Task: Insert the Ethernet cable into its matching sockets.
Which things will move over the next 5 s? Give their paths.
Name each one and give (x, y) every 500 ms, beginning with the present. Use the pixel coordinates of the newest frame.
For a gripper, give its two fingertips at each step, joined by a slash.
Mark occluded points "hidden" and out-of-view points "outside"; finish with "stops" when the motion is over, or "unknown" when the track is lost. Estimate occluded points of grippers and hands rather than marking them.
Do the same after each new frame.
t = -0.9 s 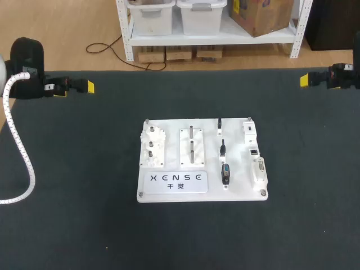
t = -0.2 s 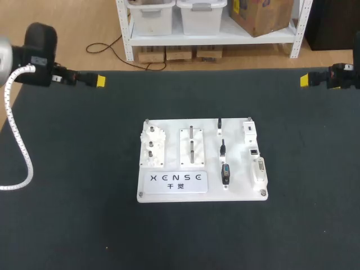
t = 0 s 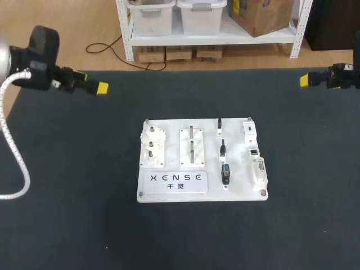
robot's left gripper: (85, 79)/(105, 89) (105, 102)/(106, 124) (128, 119)/(130, 145) (146, 125)/(152, 155) (156, 123)/(161, 152) (162, 122)/(166, 149) stops
robot's right gripper: (303, 83)/(327, 85) (303, 83)/(327, 85) (303, 83)/(327, 85) (303, 83)/(327, 85) (303, 83)/(327, 85) (303, 83)/(327, 85) (277, 78)/(303, 80) (231, 92)/(263, 96) (206, 120)/(241, 120) (203, 137)/(238, 136) (207, 149)/(242, 147)

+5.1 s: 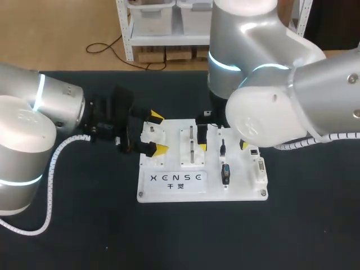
black Ethernet cable plug: (223, 149) (223, 149) (223, 149) (226, 142) (243, 137) (253, 139) (257, 141) stops
robot's right gripper: (207, 149)/(242, 148) (216, 148)/(229, 147) (221, 150)/(226, 149) (224, 143)/(229, 143) (242, 136)/(247, 136) (251, 141)/(256, 141) (253, 142)/(258, 142) stops

